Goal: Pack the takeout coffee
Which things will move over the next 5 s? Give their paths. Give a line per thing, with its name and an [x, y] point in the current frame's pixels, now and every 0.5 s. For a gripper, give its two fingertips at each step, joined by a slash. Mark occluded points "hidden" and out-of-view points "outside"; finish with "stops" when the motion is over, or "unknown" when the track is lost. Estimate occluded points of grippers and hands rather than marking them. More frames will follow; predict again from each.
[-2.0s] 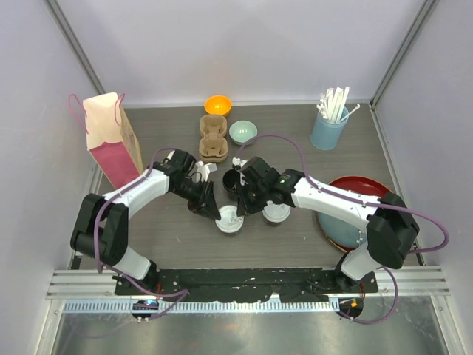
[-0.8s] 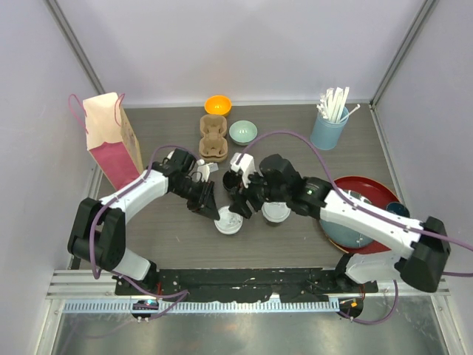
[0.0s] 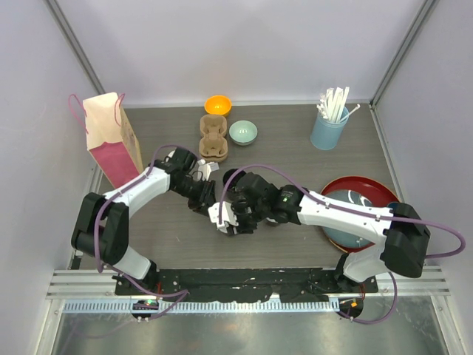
robot's right gripper: [230, 233]/[228, 223] [231, 234]/[228, 225] [231, 234]/[228, 224] [230, 231]/[228, 224] [230, 230]/[229, 227] [230, 230]/[230, 228] [229, 231]/[228, 230] [231, 234]/[231, 233] [234, 234]/[234, 232] [233, 237]/[232, 231] [226, 222]/[226, 217]

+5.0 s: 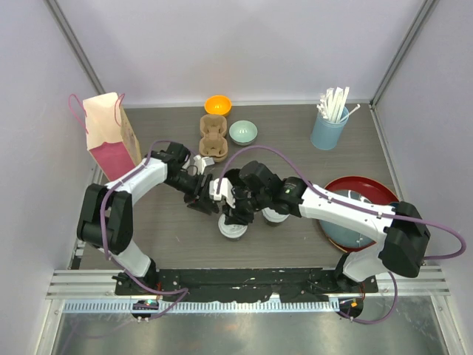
black coffee cup with white lid: [233, 226] [232, 226] [233, 226] [233, 226] [233, 226] [233, 226] [233, 227] [232, 229] [227, 212] [253, 169] [283, 154]
robot's left gripper: [211, 213]/[218, 211] [209, 210]/[217, 209] [209, 210]/[217, 209] [208, 208]/[215, 208] [207, 207]/[215, 207] [207, 208]/[214, 207] [207, 208]/[214, 208] [205, 206]/[212, 205] [201, 199]/[208, 200] [198, 198]/[206, 198] [196, 197]/[204, 198]
robot's right gripper: [226, 222]/[226, 218] [228, 217]/[228, 217] [225, 218]/[226, 214] [231, 241]/[228, 228] [236, 242]/[232, 230] [235, 238]/[233, 231] [235, 234]/[235, 234] [232, 231]/[232, 230] [227, 214]/[227, 214] [249, 161]/[249, 161] [281, 146]/[282, 146]

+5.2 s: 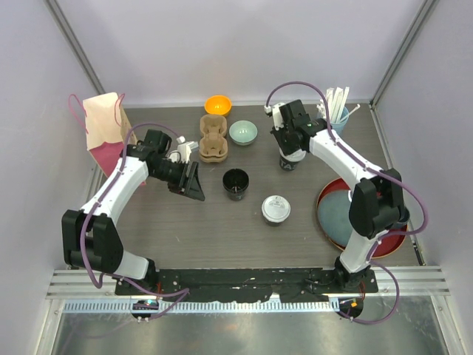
brown cardboard cup carrier: [213, 138] [213, 138] [213, 138] [213, 138] [214, 138] [216, 136] [217, 132] [212, 126] [208, 119] [192, 133] [195, 173]
robot's left gripper: [196, 197]/[204, 198] [192, 188]/[201, 191] [193, 160]/[203, 160] [198, 147]/[205, 145] [200, 146]/[205, 145] [205, 146]/[205, 146] [206, 140]/[207, 139] [206, 133]/[207, 133] [202, 121]/[202, 121] [172, 149]/[172, 149] [173, 179]/[173, 180]
robot's right gripper: [284, 150]/[285, 150] [281, 155]/[285, 153] [278, 153]/[288, 147] [277, 149]/[287, 142] [276, 153]/[285, 146] [275, 154]/[284, 147] [275, 153]/[285, 145] [272, 156]/[281, 148] [261, 158]/[270, 146] [238, 158]/[247, 139] [221, 155]/[231, 128]

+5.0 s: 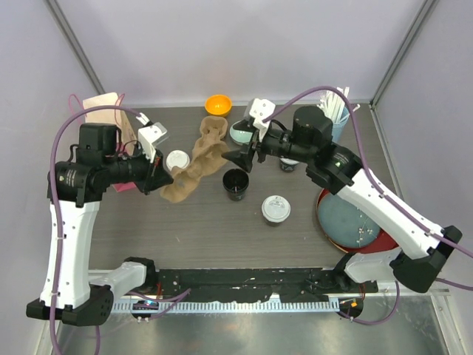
brown cardboard cup carrier: [195, 172] [197, 176] [216, 165] [234, 159] [239, 165] [241, 163] [248, 150] [258, 139] [274, 133] [275, 137] [275, 141]
paper bag with pink handles: [113, 141] [113, 141] [113, 141] [113, 141] [115, 142] [125, 143] [143, 143] [173, 159] [195, 176] [212, 193] [212, 216]
robot's left gripper: [173, 179]/[173, 179] [174, 182]/[174, 183] [136, 148]/[161, 161] [114, 130]/[138, 136] [125, 136]/[128, 137] [116, 139]/[117, 139] [129, 157]/[129, 157] [161, 182]/[162, 183] [170, 187]/[170, 187] [184, 210]/[184, 210] [184, 219]/[184, 219]
robot's right gripper: [223, 154]/[233, 127] [213, 151]/[214, 148] [238, 140]/[239, 139] [262, 143]/[262, 143] [264, 146]/[265, 145] [266, 145]/[267, 145] [273, 133]/[274, 132] [293, 121]/[293, 121] [304, 122]/[305, 122] [305, 125]/[305, 125] [304, 129]/[305, 128]

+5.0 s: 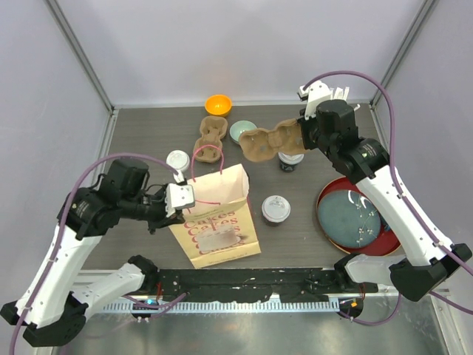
brown cardboard cup carrier: [275, 141] [276, 145] [277, 145] [272, 132] [257, 129] [235, 144] [219, 156] [218, 158] [223, 154] [223, 152] [223, 150]
paper bag with pink handles: [213, 217] [206, 209] [209, 202] stops
robot's left gripper: [186, 220]/[186, 220] [177, 220]/[177, 220] [183, 212]/[183, 212] [179, 190]/[186, 218] [171, 158]/[192, 185] [175, 126]/[198, 151] [188, 131]/[202, 152] [197, 152]/[197, 153] [203, 149]/[204, 149] [205, 146]/[205, 147] [205, 144]/[205, 144]
robot's right gripper: [304, 129]/[305, 128] [305, 133]/[306, 133] [306, 133]/[306, 133] [310, 122]/[311, 122] [291, 119]/[291, 119] [265, 131]/[265, 131] [247, 141]/[247, 141] [245, 137]/[257, 132] [241, 124]/[270, 110] [215, 148]/[241, 131] [213, 152]/[233, 138]

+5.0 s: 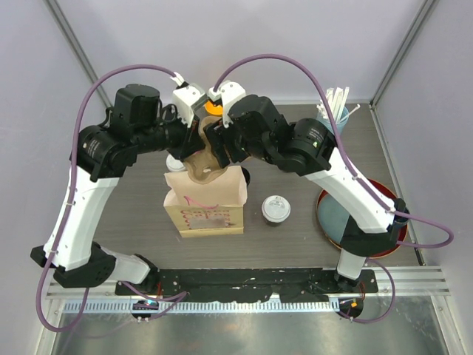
brown cardboard cup carrier: [223, 150] [224, 149] [225, 151] [245, 147] [266, 144] [259, 149] [216, 170] [203, 195] [206, 207] [208, 220] [209, 232]
paper bag with pink handles: [206, 202] [206, 202] [206, 202] [206, 202] [206, 202] [205, 202] [201, 205] [201, 204] [205, 210] [208, 216] [205, 222]
robot's left gripper: [205, 144]/[205, 145] [206, 143]/[207, 144] [203, 140]/[210, 147] [180, 132]/[198, 152] [176, 149]/[186, 174] [186, 173]/[187, 175] [177, 189]/[177, 189] [175, 193]/[176, 193] [181, 197]/[181, 198] [182, 195]/[182, 195] [173, 199]/[173, 199]
robot's right gripper: [213, 152]/[233, 137] [214, 153]/[230, 141] [218, 152]/[230, 143] [234, 152]/[245, 144] [266, 147]/[278, 139] [261, 149]/[273, 142] [211, 173]/[221, 164] [198, 196]/[208, 186] [205, 203]/[213, 194] [208, 217]/[215, 207] [217, 238]/[223, 229]

